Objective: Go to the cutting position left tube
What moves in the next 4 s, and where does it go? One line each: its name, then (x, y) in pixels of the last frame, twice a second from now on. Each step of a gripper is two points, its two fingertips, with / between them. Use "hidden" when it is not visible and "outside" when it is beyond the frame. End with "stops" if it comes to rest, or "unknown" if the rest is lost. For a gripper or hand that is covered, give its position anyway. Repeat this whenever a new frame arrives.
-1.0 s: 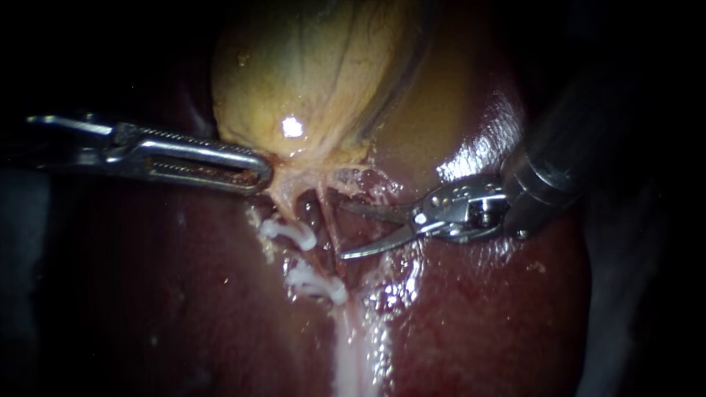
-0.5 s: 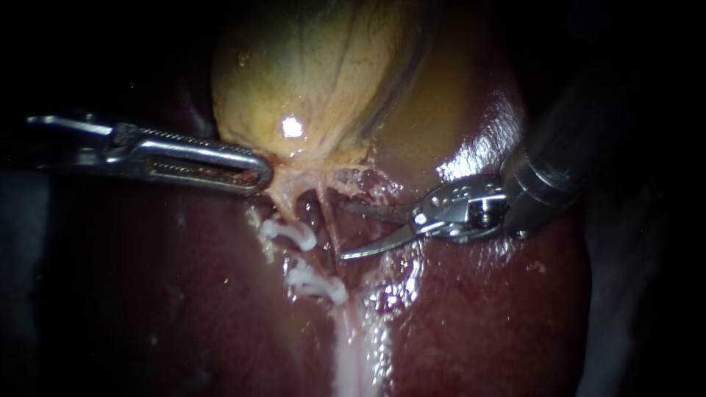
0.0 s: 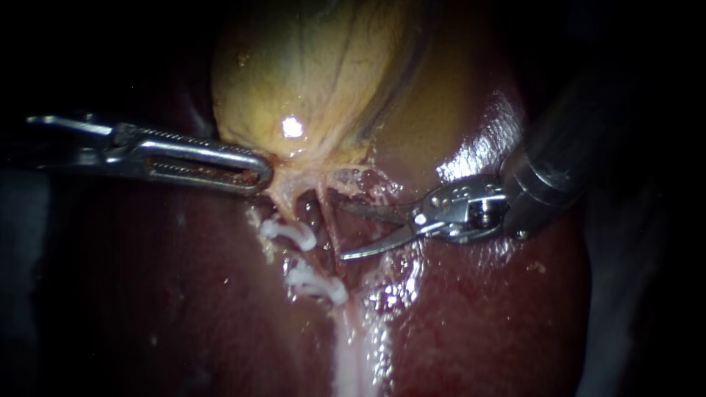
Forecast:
right gripper: (336, 205)/(341, 257) (339, 215)/(342, 271) (339, 226)/(341, 282) (334, 236)/(333, 291) (322, 243)/(315, 297) (310, 251)/(297, 302) (287, 253)/(272, 299) (268, 248)/(247, 291) (240, 277)/(236, 281)

